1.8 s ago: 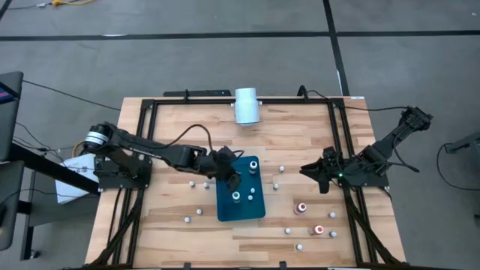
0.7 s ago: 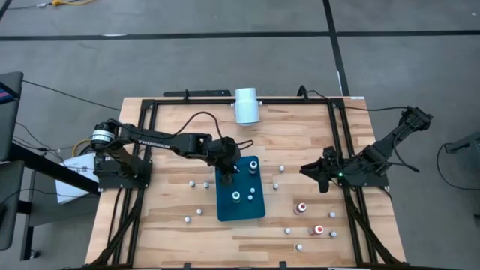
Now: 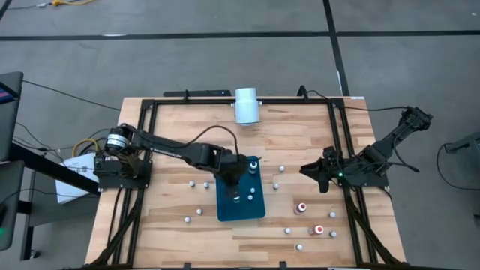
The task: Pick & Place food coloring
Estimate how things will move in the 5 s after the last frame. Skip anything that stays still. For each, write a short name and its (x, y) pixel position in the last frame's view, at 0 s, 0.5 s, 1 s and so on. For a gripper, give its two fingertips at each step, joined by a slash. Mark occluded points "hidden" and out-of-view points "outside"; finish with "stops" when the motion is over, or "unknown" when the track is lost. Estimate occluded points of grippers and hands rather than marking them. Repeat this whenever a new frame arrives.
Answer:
robot's left gripper: (237, 178)/(238, 181) (232, 181)/(233, 184) (226, 181)/(228, 183) (225, 182)/(228, 185) (225, 188)/(227, 190) (225, 188)/(228, 190) (224, 188)/(227, 190) (221, 187)/(224, 189) stops

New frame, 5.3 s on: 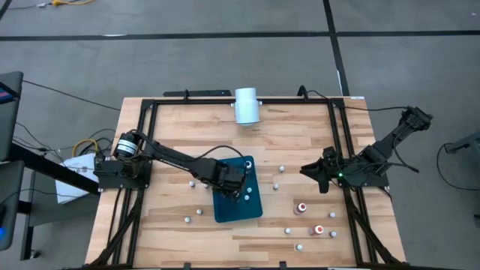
robot's left gripper: (222, 185)/(226, 189) (220, 182)/(225, 186) (215, 177)/(220, 182) (204, 186)/(209, 192) (191, 210)/(197, 214) (178, 222)/(185, 225) (178, 224)/(184, 227) (182, 218)/(188, 222) stops

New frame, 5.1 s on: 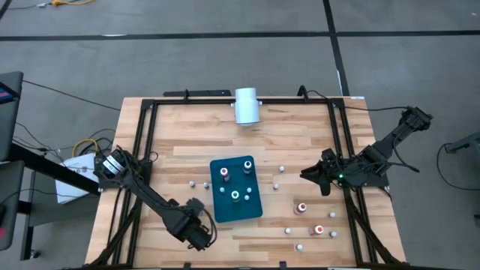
robot's left gripper: (184, 215)/(189, 219) (187, 213)/(192, 218) (188, 215)/(193, 219) (188, 215)/(193, 219) (189, 216)/(192, 218) (189, 217)/(192, 220) (190, 216)/(192, 219) (208, 208)/(211, 211) (222, 202)/(224, 205) (224, 208)/(226, 211) (221, 211)/(223, 214)

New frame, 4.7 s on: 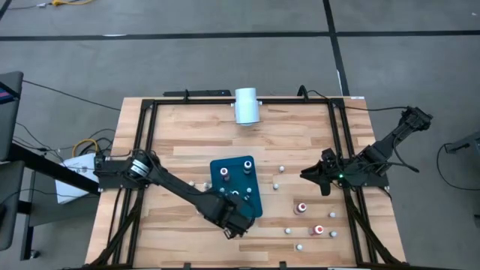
robot's left gripper: (222, 211)/(224, 214) (220, 211)/(222, 214) (220, 210)/(222, 214) (220, 210)/(222, 214) (220, 210)/(222, 214) (219, 207)/(224, 214) (218, 205)/(223, 213) (216, 204)/(221, 211) (214, 214)/(219, 222) (214, 211)/(219, 220) (199, 185)/(204, 196)

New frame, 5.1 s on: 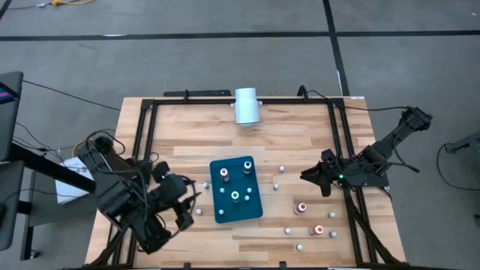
robot's left gripper: (195, 181)/(200, 191) (181, 167)/(186, 175) (180, 168)/(183, 175) (182, 171)/(185, 177) (182, 171)/(184, 177) (181, 172)/(184, 178) (181, 177)/(183, 183) stops
robot's right gripper: (301, 177)/(301, 174) (301, 177)/(301, 173) (300, 177)/(300, 173) (300, 181)/(299, 176) (306, 192)/(306, 187) (314, 211)/(314, 206) (314, 217)/(315, 211) (315, 217)/(316, 212) (314, 216)/(315, 209) (309, 217)/(311, 203) (304, 223)/(307, 209)

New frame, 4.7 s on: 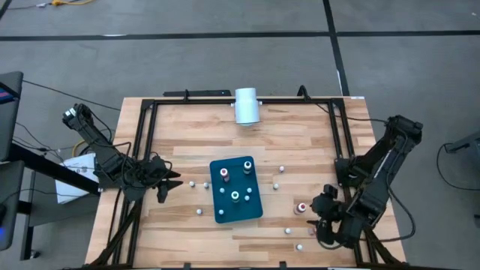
robot's right gripper: (308, 220)/(310, 206) (303, 223)/(306, 208) (303, 216)/(308, 202) (302, 214)/(307, 201) (300, 212)/(305, 199) (299, 211)/(305, 198) (297, 209)/(304, 198) (298, 209)/(303, 200) stops

